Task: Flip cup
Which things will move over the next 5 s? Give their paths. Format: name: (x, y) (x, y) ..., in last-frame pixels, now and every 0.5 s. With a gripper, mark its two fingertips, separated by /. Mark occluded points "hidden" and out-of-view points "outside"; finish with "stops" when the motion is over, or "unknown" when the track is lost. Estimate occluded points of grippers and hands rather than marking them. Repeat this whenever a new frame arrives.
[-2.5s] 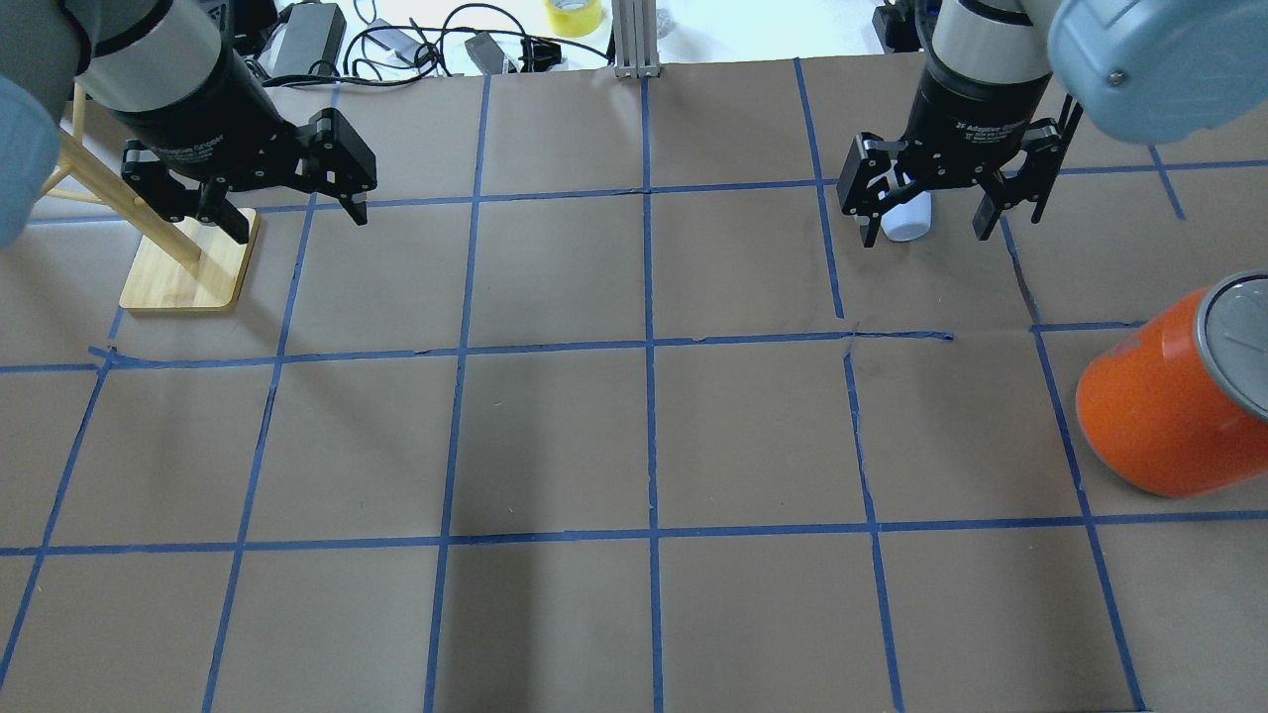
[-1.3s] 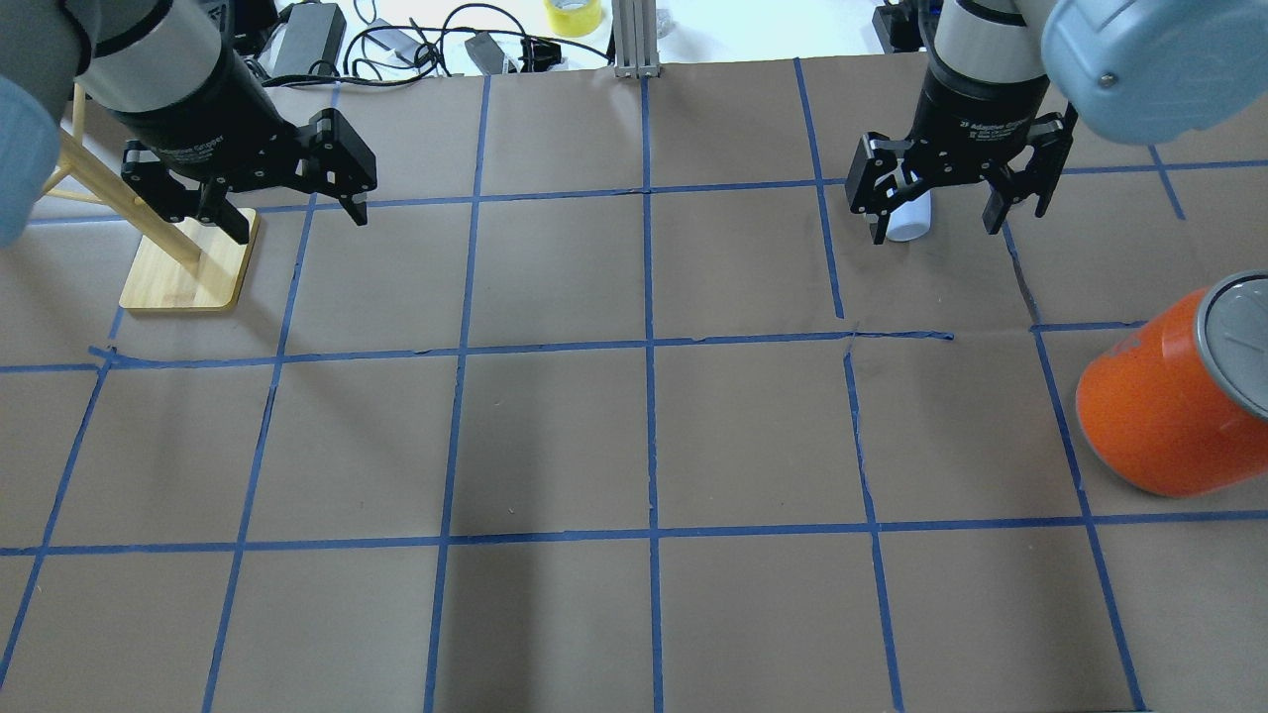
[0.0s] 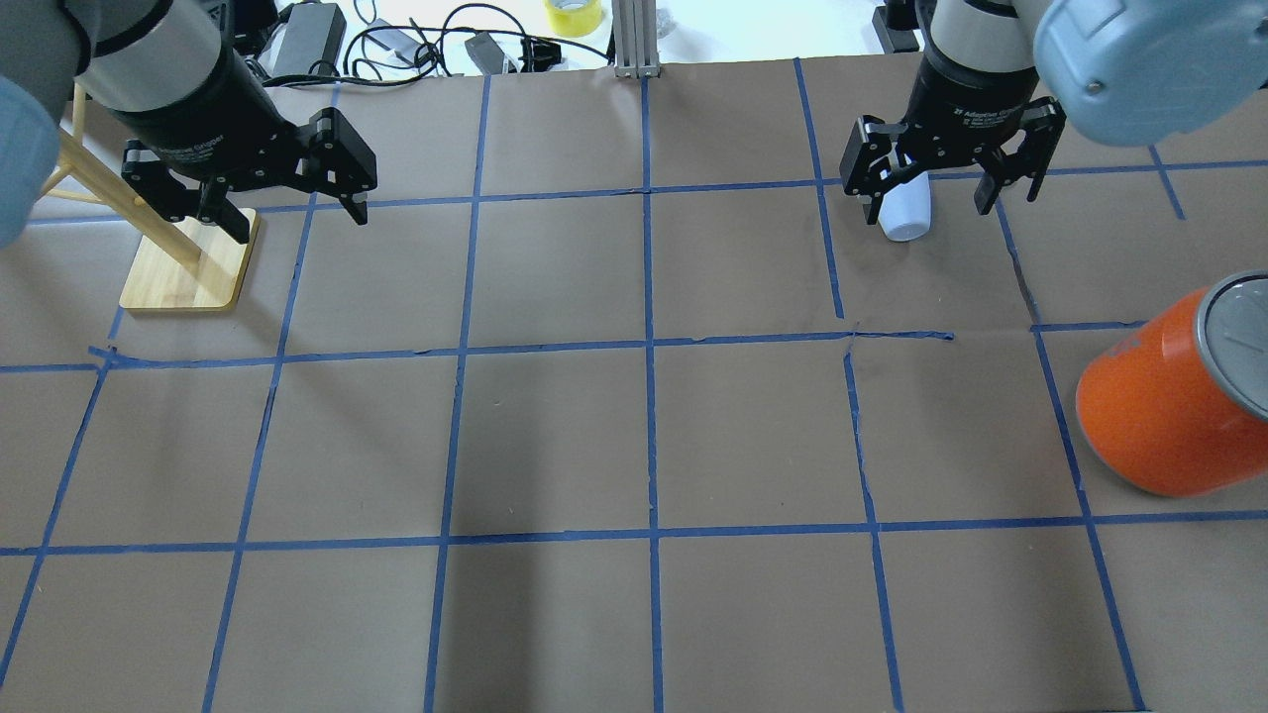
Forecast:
pale blue cup: (900, 192) (900, 192) (900, 192) (900, 192) (900, 192) (900, 192) (900, 192) (900, 192) (900, 192) (902, 188) (863, 148)
robot's right gripper: (873, 216)/(976, 208) (873, 211)/(975, 202) (871, 198)/(972, 190) (848, 144)/(937, 137) (878, 185)/(956, 184) (880, 197)/(952, 198) (876, 200)/(946, 200) (872, 203)/(940, 204) (875, 203)/(942, 204) (880, 202)/(938, 201) (848, 163)/(903, 158)

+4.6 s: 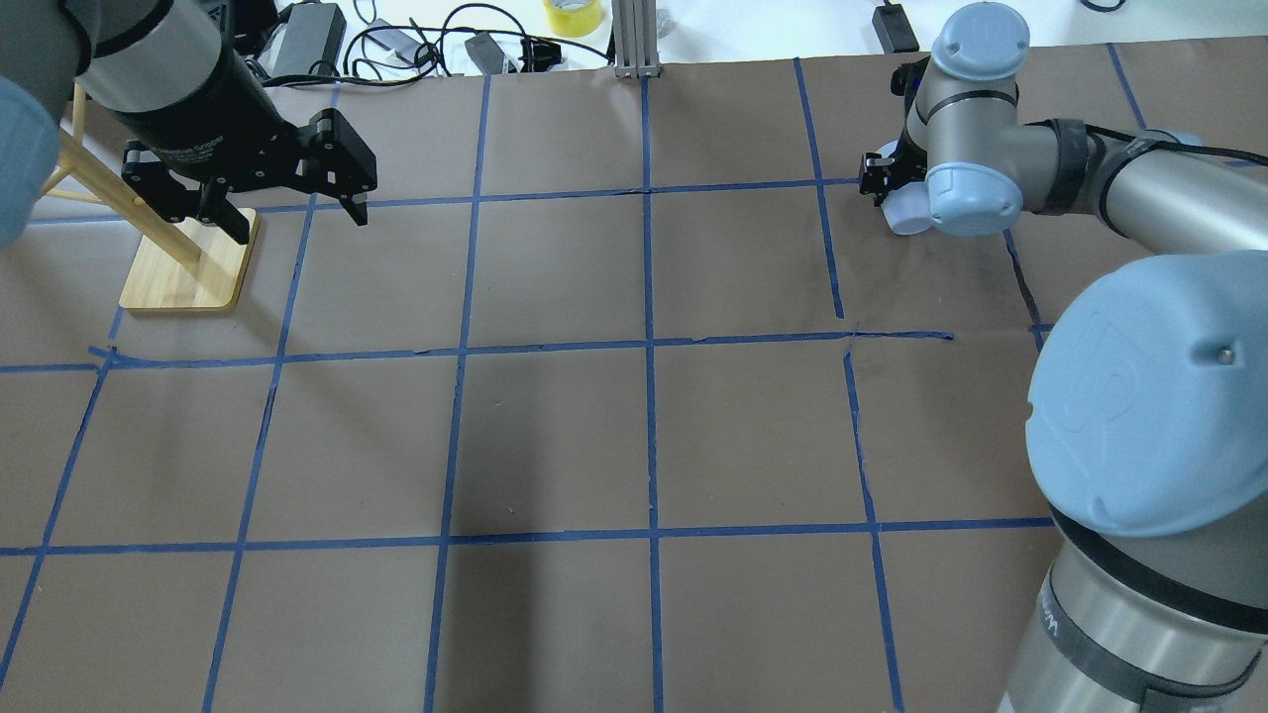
pale blue cup: (903, 186) (852, 138) (733, 130) (660, 153) (603, 184) (574, 233) (564, 260) (563, 284) (563, 301) stops
robot's right gripper: (880, 198)/(934, 197) (832, 155)/(886, 148) (710, 146)/(767, 134) (635, 169)/(683, 135) (619, 217)/(647, 167) (581, 270)/(598, 217) (573, 287)/(583, 233) (573, 308)/(580, 255) (574, 326)/(581, 274) (567, 329)/(576, 265) (588, 280)/(603, 212)

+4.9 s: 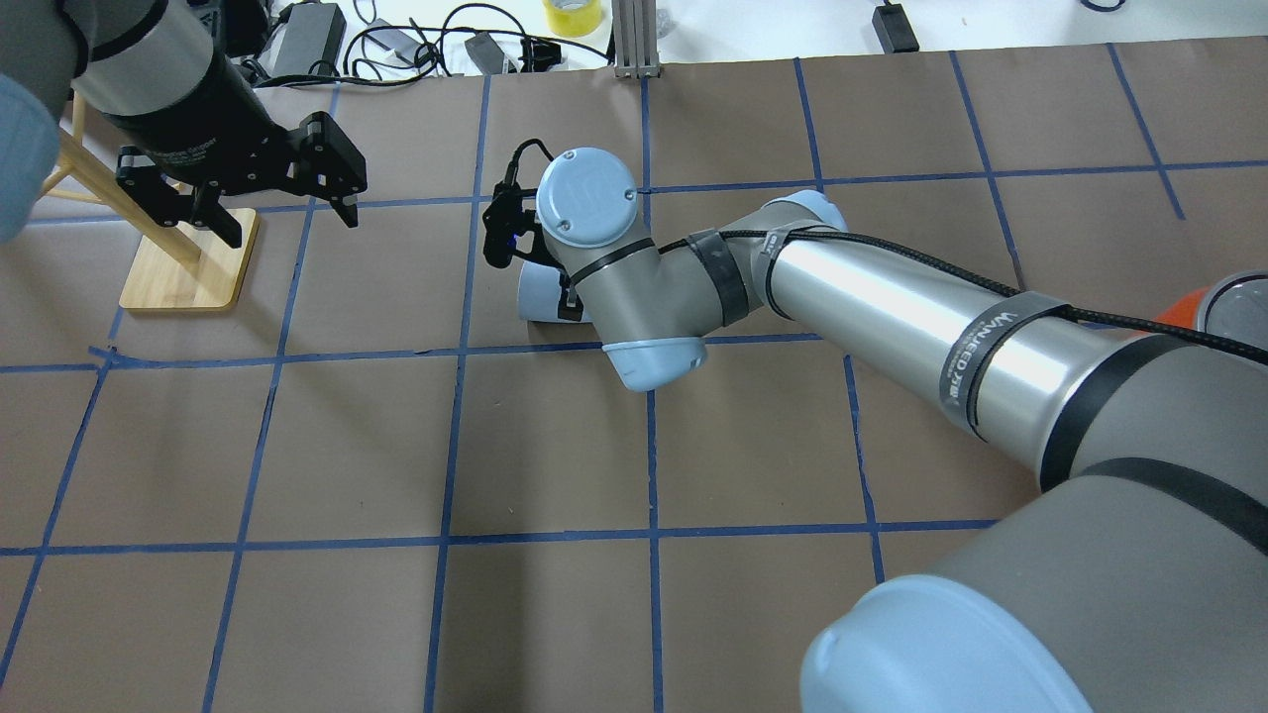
pale blue cup: (563, 297) (561, 304) (561, 309) (561, 305) (561, 302) (563, 294) (529, 268) (442, 219) (376, 211) (358, 233) (359, 238)
robot's left gripper: (243, 238)/(348, 218) (302, 234)/(387, 204) (397, 240)/(453, 199) (479, 285)/(517, 240) (513, 306)/(541, 263) (554, 290)/(565, 271) (549, 221)/(550, 217) (464, 181)/(466, 179) (381, 197)/(385, 197) (366, 218)/(380, 220) (341, 205)/(393, 211)
robot's right gripper: (575, 294)/(588, 226) (676, 232)/(706, 165) (796, 176)/(866, 133) (848, 161)/(937, 137) (890, 167)/(990, 166) (897, 172)/(999, 179) (894, 182)/(994, 189) (892, 183)/(993, 189) (876, 204)/(980, 209) (850, 213)/(951, 220) (855, 231)/(954, 229)

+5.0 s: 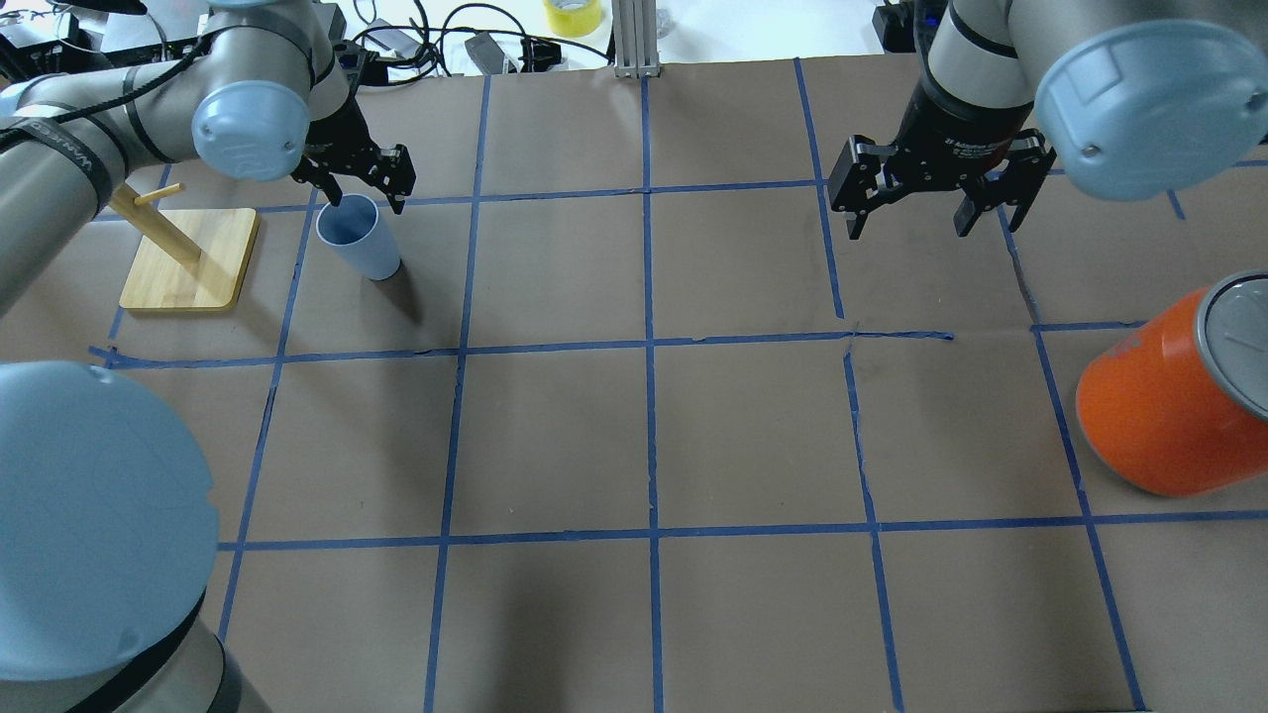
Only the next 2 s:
robot's left gripper: (340, 202)/(394, 208) (334, 169)/(412, 182) (300, 199)/(394, 214) (282, 240)/(385, 239) (265, 233)/(373, 224)
robot's right gripper: (855, 231)/(954, 229) (860, 232)/(958, 226) (868, 220)/(968, 214) stops

